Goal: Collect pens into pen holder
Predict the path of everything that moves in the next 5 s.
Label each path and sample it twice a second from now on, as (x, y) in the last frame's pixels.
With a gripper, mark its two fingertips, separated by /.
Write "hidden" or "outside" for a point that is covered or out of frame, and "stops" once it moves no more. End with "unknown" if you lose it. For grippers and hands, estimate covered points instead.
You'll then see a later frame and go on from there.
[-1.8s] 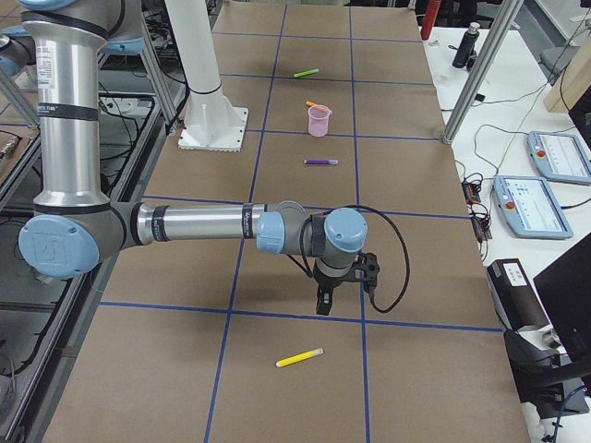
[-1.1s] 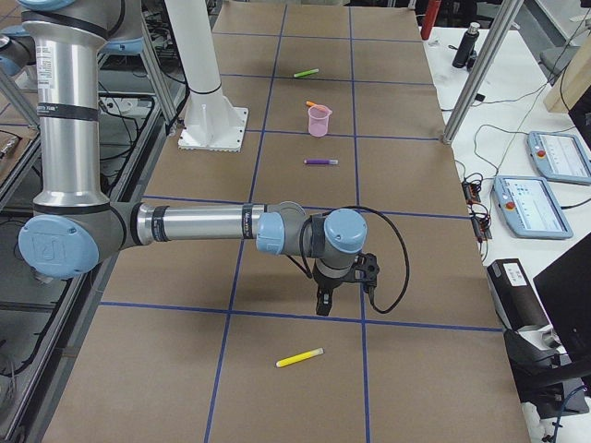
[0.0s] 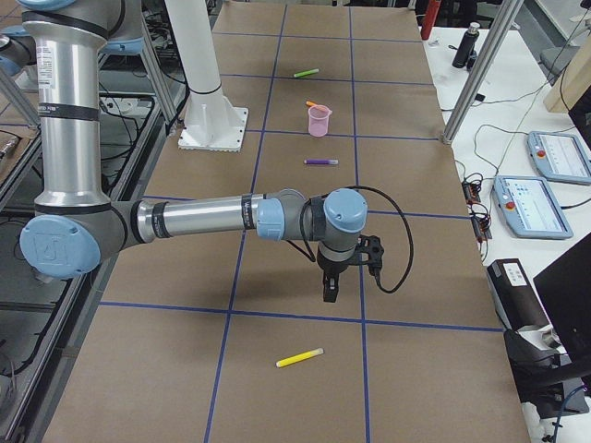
green pen: (307, 73) (307, 73) (307, 73) (307, 73) (307, 73) (307, 73) (307, 73) (306, 72) (306, 72) (310, 62) (325, 48)
robot's left gripper: outside/(335, 6) (326, 26)/(331, 34) (317, 47)/(322, 56) (315, 58)/(320, 67) (316, 63)/(320, 72) (314, 67)/(317, 74) (313, 69)/(315, 76) (313, 70)/(315, 75) (313, 72)/(314, 74) (314, 66)/(315, 68) (335, 46)/(336, 47)
robot's right gripper: (328, 265)/(328, 297) (327, 264)/(326, 295) (325, 261)/(324, 293) (325, 261)/(324, 293) (326, 260)/(325, 292) (326, 260)/(325, 292) (326, 261)/(325, 292) (327, 261)/(326, 292) (328, 261)/(327, 292) (330, 260)/(329, 291) (334, 288)/(337, 320)

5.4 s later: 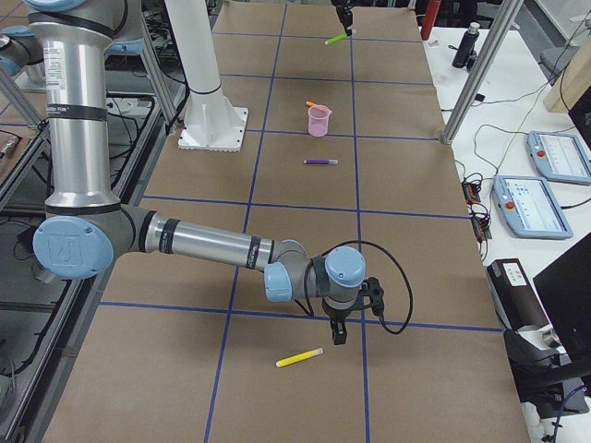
green pen: (340, 37) (343, 44) (347, 52) (346, 60) (344, 68) (344, 69) (344, 69) (344, 69) (344, 69) (342, 76) (340, 85)
yellow pen: (300, 357) (300, 357) (300, 357) (300, 357) (300, 357) (300, 357) (300, 357) (301, 356) (301, 355) (310, 344) (324, 328)
robot's left gripper: (353, 33)/(354, 34) (359, 40)/(359, 41) (357, 48)/(358, 49) (358, 56)/(358, 57) (354, 63)/(354, 64) (354, 63)/(354, 65) (353, 63)/(354, 65) (353, 64)/(354, 65) (353, 64)/(354, 65) (352, 67)/(352, 68) (346, 76)/(347, 77)
robot's right gripper: (331, 308)/(335, 339) (327, 316)/(332, 347) (316, 327)/(325, 358) (310, 334)/(319, 364) (308, 339)/(316, 367) (308, 340)/(316, 365) (307, 342)/(314, 363) (308, 350)/(310, 357) (308, 351)/(310, 357) (328, 329)/(330, 334) (343, 315)/(345, 321)

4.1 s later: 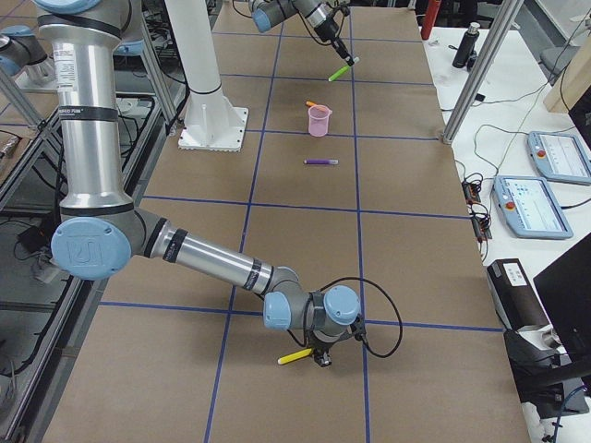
green pen: (344, 69) (341, 79) (339, 88) (337, 97) (328, 106) (324, 111) (321, 115) hidden hidden hidden hidden
yellow pen: (301, 354) (314, 339) (327, 324) (340, 309) (347, 295) (357, 272) (367, 249) (375, 211) (383, 172) (381, 154) (375, 144)
robot's left gripper: (353, 64)/(354, 65) (350, 68)/(350, 70) (348, 79)/(348, 81) (348, 90)/(348, 91) (337, 99)/(337, 101) (333, 103)/(333, 105) (332, 97)/(331, 104) (337, 85)/(335, 93) (340, 74)/(338, 84) (333, 90)/(328, 101) (329, 98)/(322, 109)
robot's right gripper: (312, 346)/(314, 351) (334, 324)/(335, 330) (345, 312)/(347, 318) (352, 301)/(354, 307) (358, 289)/(360, 295) (366, 270)/(368, 276) (379, 235)/(382, 241) (397, 190)/(399, 196) (397, 161)/(399, 167) (388, 144)/(390, 149) (379, 133)/(382, 138)

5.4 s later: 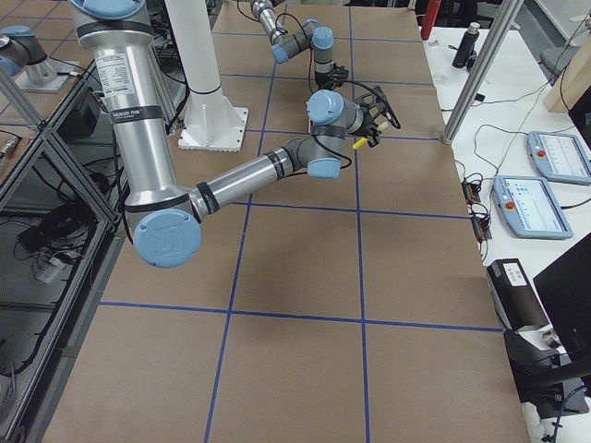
yellow pen: (370, 136) (368, 130) (367, 127) (367, 127) (367, 123) (365, 113) (358, 95) (345, 86) (338, 91) (332, 98) (328, 105)
robot's left gripper: (329, 99)/(322, 110) (329, 101)/(322, 111) (329, 105)/(324, 113) (327, 109)/(325, 111) (327, 107)/(325, 109) (335, 97)/(334, 98) (346, 77)/(345, 78) (354, 64)/(352, 65) stops
robot's right gripper: (377, 129)/(379, 133) (374, 121)/(377, 125) (372, 120)/(375, 124) (372, 120)/(375, 124) (372, 116)/(375, 120) (372, 109)/(375, 113) (364, 88)/(367, 92) (349, 77)/(351, 81) (342, 83)/(344, 86) (335, 92)/(337, 95) (332, 98)/(334, 101)

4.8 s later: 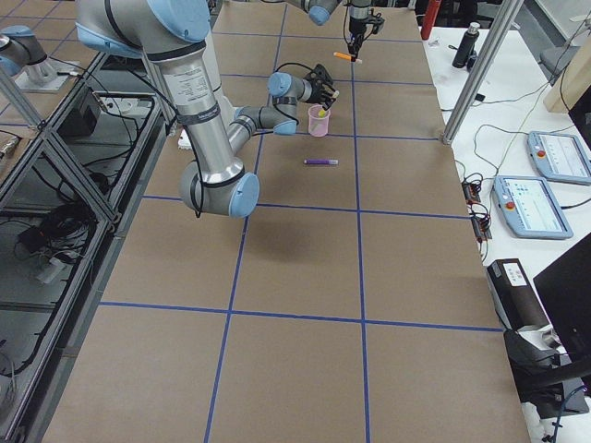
yellow pen: (329, 103) (325, 109) (321, 115) (319, 118) (319, 118) hidden hidden hidden hidden hidden hidden
orange pen: (347, 58) (349, 52) (351, 46) (354, 41) (348, 47) (330, 71) hidden hidden hidden hidden hidden
robot's left gripper: (355, 60)/(354, 62) (355, 60)/(354, 62) (357, 52)/(356, 54) (365, 36)/(364, 37) (354, 53)/(353, 54) (337, 71)/(336, 73) (327, 83)/(326, 84) (330, 89)/(329, 90) (337, 96)/(336, 97) (338, 101)/(337, 102) (339, 106)/(338, 107)
robot's right gripper: (332, 97)/(334, 100) (328, 95)/(335, 106) (328, 92)/(337, 109) (338, 111)/(341, 130) (338, 130)/(337, 147) (336, 137)/(334, 154) (335, 140)/(333, 157) stops

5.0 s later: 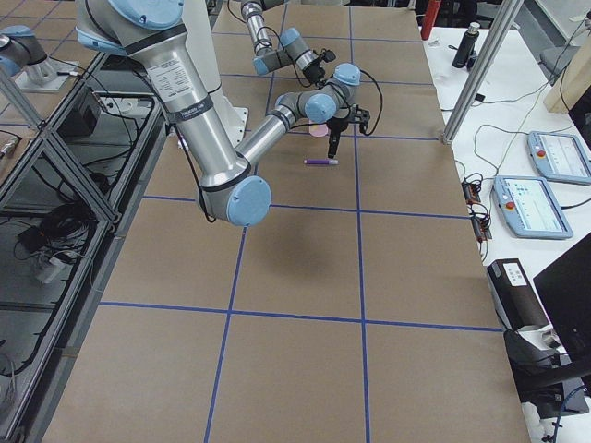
robot's left gripper: (339, 106)/(338, 107) (341, 101)/(336, 104) (350, 89)/(344, 93) (362, 56)/(358, 61) (366, 36)/(362, 41) stops
robot's right gripper: (333, 141)/(331, 157) (333, 141)/(330, 157) (330, 140)/(328, 157) (328, 144)/(328, 161) (326, 150)/(327, 166) (329, 157)/(331, 171) (330, 158)/(331, 169) (330, 156)/(331, 168) (329, 156)/(330, 167) (329, 159)/(329, 166) (330, 158)/(330, 161)

